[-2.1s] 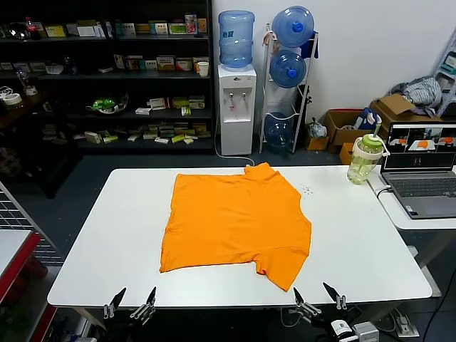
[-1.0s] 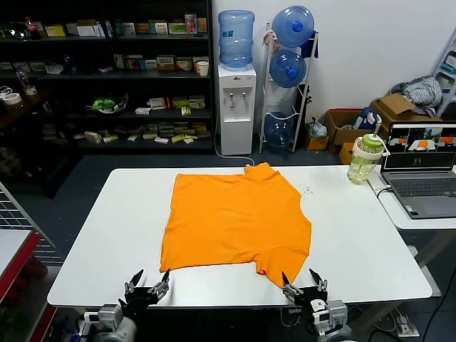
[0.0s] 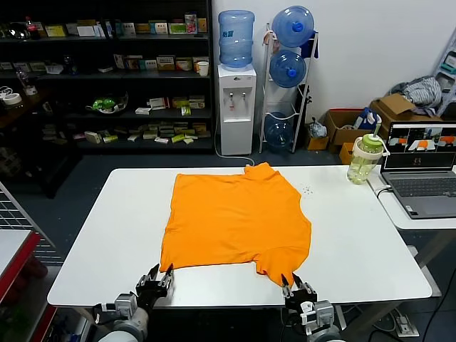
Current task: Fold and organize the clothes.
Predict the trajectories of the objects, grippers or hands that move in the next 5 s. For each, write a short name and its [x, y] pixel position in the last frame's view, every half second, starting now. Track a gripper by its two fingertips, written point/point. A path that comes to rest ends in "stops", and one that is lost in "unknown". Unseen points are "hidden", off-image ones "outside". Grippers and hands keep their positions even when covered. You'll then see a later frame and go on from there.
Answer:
orange T-shirt: [239, 223] [239, 225] [240, 239] [241, 240] [239, 225] stops
robot's left gripper: [157, 264]/[172, 263] [162, 264]/[164, 264] [157, 277]/[158, 277] [156, 273]/[157, 273] [156, 244]/[157, 244] [159, 231]/[161, 231] [154, 227]/[166, 227] [146, 250]/[172, 249] [148, 253]/[173, 251] [152, 253]/[172, 252] [160, 253]/[165, 253]
robot's right gripper: [292, 275]/[284, 276] [293, 275]/[291, 275] [306, 291]/[304, 291] [308, 273]/[305, 273] [302, 231]/[300, 231] [289, 215]/[287, 215] [293, 211]/[281, 212] [317, 235]/[293, 239] [323, 243]/[298, 247] [318, 249]/[304, 251] [313, 249]/[310, 250]

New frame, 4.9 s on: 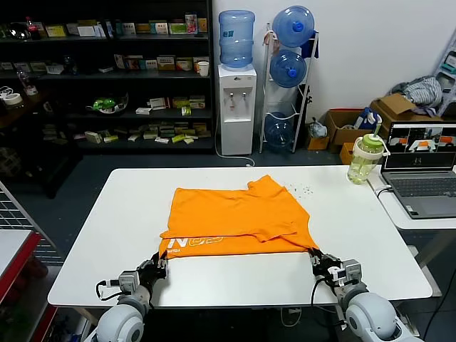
orange T-shirt: [238, 220] [239, 232] [240, 243] [241, 254] stops
robot's left gripper: [159, 253]/[167, 252] [158, 255]/[160, 255] [152, 263]/[153, 263] [151, 281]/[161, 282] [141, 257]/[167, 256] [152, 218]/[175, 216] [161, 210]/[183, 209] [164, 212]/[186, 212] [170, 214]/[186, 214] [179, 212]/[181, 212] [175, 206]/[177, 206]
robot's right gripper: [313, 249]/[310, 250] [316, 251]/[314, 252] [325, 277]/[322, 277] [338, 289]/[329, 290] [340, 248]/[313, 251] [312, 205]/[288, 205] [295, 204]/[273, 204] [290, 207]/[268, 208] [284, 210]/[273, 210] [279, 209]/[277, 209] [282, 207]/[280, 207]

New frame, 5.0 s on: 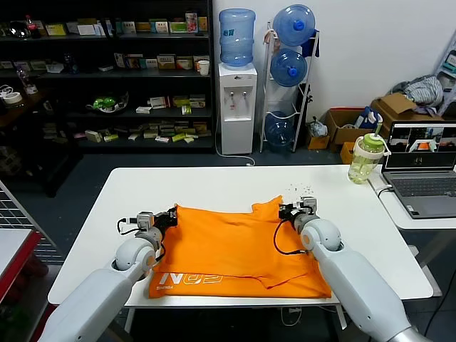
orange T-shirt: [240, 253] [241, 259] [242, 265] [242, 270] [242, 271] [242, 271] [241, 271] [238, 270] [223, 269] [189, 267] [155, 263]
robot's left gripper: [175, 206]/[177, 206] [172, 214]/[173, 215] [172, 233]/[174, 233] [172, 247]/[174, 247] [165, 252]/[176, 254] [155, 259]/[181, 263] [157, 263]/[178, 266] [166, 266]/[171, 267] [158, 261]/[161, 261] [108, 255]/[111, 255] [74, 237]/[76, 238]
robot's right gripper: [282, 207]/[280, 207] [294, 218]/[292, 219] [302, 234]/[300, 234] [305, 246]/[303, 247] [315, 251]/[299, 254] [324, 252]/[297, 257] [324, 254]/[297, 258] [324, 255]/[296, 259] [320, 252]/[293, 257] [316, 249]/[288, 254] [314, 251]/[287, 255]

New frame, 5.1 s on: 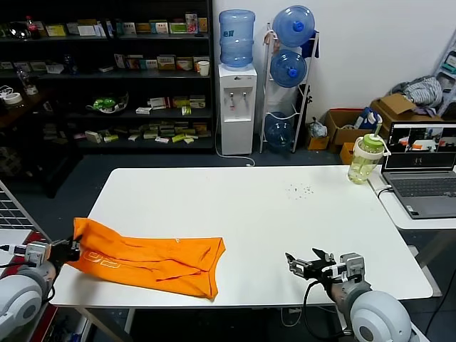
orange T-shirt: [148, 262] [167, 265] [175, 266] [176, 266] [176, 266] [176, 266] [176, 266] [176, 266] [176, 266] [176, 266] [169, 262]
robot's left gripper: [77, 235]/[80, 236] [137, 248]/[139, 248] [171, 250]/[174, 249] [184, 249]/[189, 248] [169, 251]/[190, 248] [136, 253]/[161, 253] [125, 250]/[148, 251] [126, 253]/[148, 255] [134, 255]/[148, 256] [143, 256]/[145, 256] [144, 249]/[145, 249]
robot's right gripper: [314, 251]/[287, 255] [317, 255]/[289, 259] [315, 257]/[287, 260] [315, 257]/[287, 261] [313, 257]/[286, 260] [314, 259]/[287, 261] [314, 258]/[287, 261] [315, 259]/[287, 262] [315, 260]/[288, 262] [315, 261]/[287, 263] [316, 254]/[289, 256]

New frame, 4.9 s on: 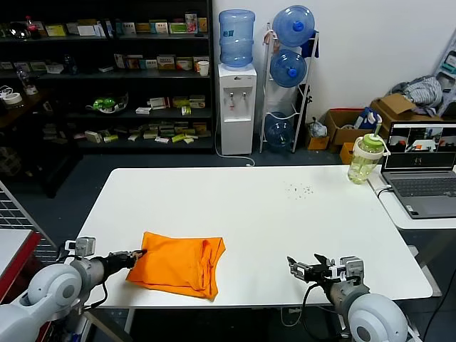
orange T-shirt: [177, 265] [140, 252] [93, 242] [114, 241] [159, 241] [211, 238] [233, 240] stops
robot's left gripper: [145, 251]/[147, 251] [114, 232]/[116, 232] [63, 222]/[65, 222] [101, 228]/[103, 227] [203, 225]/[205, 224] [248, 221]/[249, 221] [262, 219]/[265, 218] [228, 206]/[244, 201] [144, 227]/[169, 227] [125, 243]/[154, 249] [120, 249]/[151, 256]
robot's right gripper: [316, 257]/[288, 259] [321, 242]/[294, 245] [328, 234]/[301, 237] [332, 233]/[304, 237] [335, 237]/[307, 240] [336, 239]/[307, 242] [336, 238]/[308, 240] [351, 224]/[323, 226] [384, 236]/[353, 239] [389, 247]/[357, 250] [392, 249]/[359, 252]

